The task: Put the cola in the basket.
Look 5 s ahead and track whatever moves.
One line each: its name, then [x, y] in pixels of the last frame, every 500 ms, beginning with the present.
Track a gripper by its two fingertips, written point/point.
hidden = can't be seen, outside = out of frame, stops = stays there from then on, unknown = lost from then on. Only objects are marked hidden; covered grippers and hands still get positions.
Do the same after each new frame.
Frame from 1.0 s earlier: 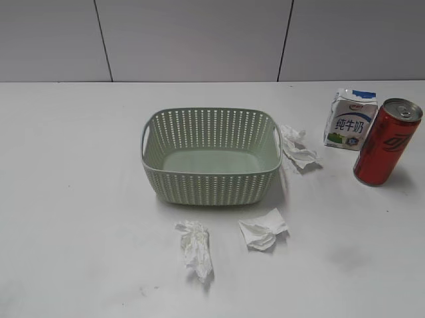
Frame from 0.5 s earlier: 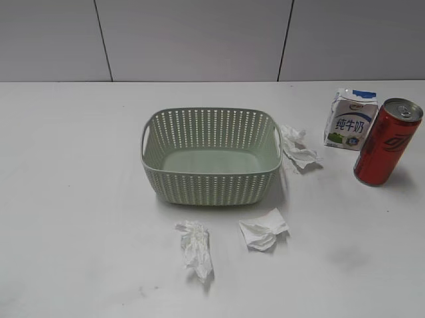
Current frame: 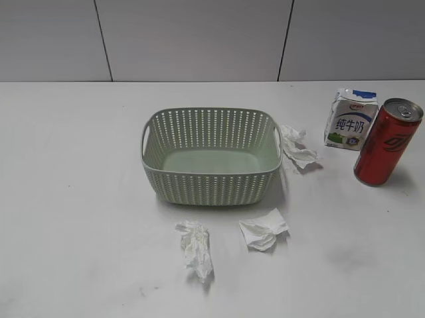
red cola can: [388, 141] [388, 141] [388, 141] [389, 141] [377, 122] [319, 91] [254, 99] [236, 129] [234, 136] [232, 137] [230, 137]
robot's right gripper: outside [399, 86]/outside [371, 121]/[411, 123] [378, 132]/[410, 134] [383, 120]/[416, 119] [297, 71]/[329, 61] [235, 103]/[264, 90] [223, 136]/[248, 122] [217, 142]/[247, 125] [236, 90]/[272, 72] [346, 61]/[388, 53]

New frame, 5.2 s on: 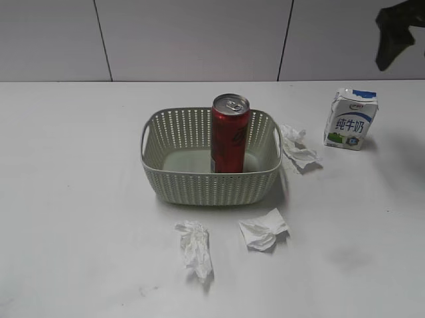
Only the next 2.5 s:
robot's right gripper: [383, 64]/outside outside outside outside outside outside

